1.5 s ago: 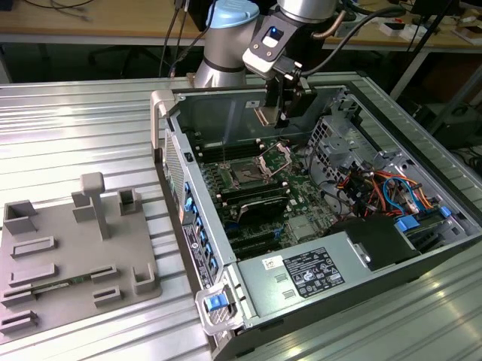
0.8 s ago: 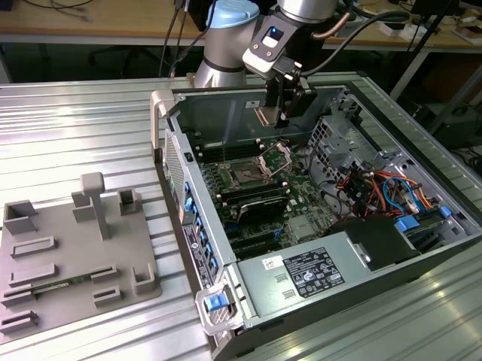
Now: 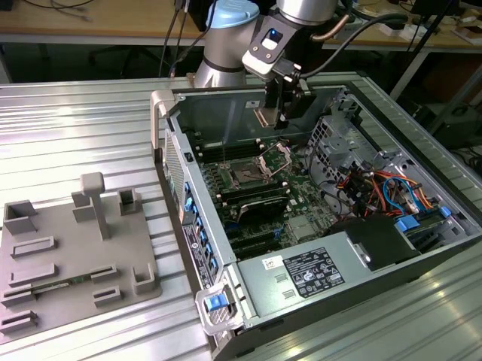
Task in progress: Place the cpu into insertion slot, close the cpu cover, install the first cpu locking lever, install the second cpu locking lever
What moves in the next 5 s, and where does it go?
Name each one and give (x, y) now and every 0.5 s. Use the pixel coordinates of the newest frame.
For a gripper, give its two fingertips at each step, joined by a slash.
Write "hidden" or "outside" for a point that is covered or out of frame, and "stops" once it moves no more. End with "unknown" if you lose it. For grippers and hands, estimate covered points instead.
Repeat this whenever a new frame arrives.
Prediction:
square silver CPU: (270, 117) (267, 122) (265, 127) (262, 132) (259, 136) (258, 137) (258, 137) (256, 140) (254, 144) (252, 148) (250, 151)
gripper: (281, 125)/(271, 108) (278, 130)/(267, 113) (275, 135)/(264, 118) (273, 139)/(263, 122) (270, 144)/(260, 127) (270, 144)/(260, 127) (270, 144)/(260, 127) (269, 145)/(259, 128) (265, 151)/(255, 135) (263, 153)/(253, 137) (261, 156)/(252, 140)

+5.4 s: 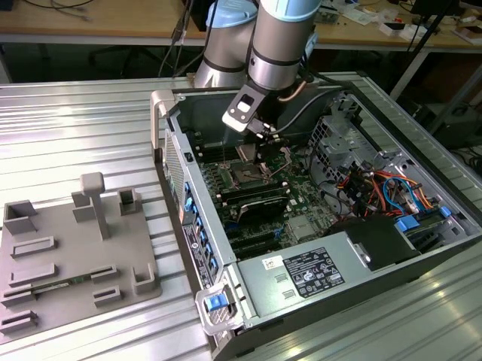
square silver CPU: (249, 153) (247, 157) (246, 161) (246, 165) (246, 168) stops
gripper: (260, 158)/(251, 143) (258, 162)/(249, 146) (256, 167)/(248, 151) (256, 170)/(248, 155) (255, 173)/(247, 158) stops

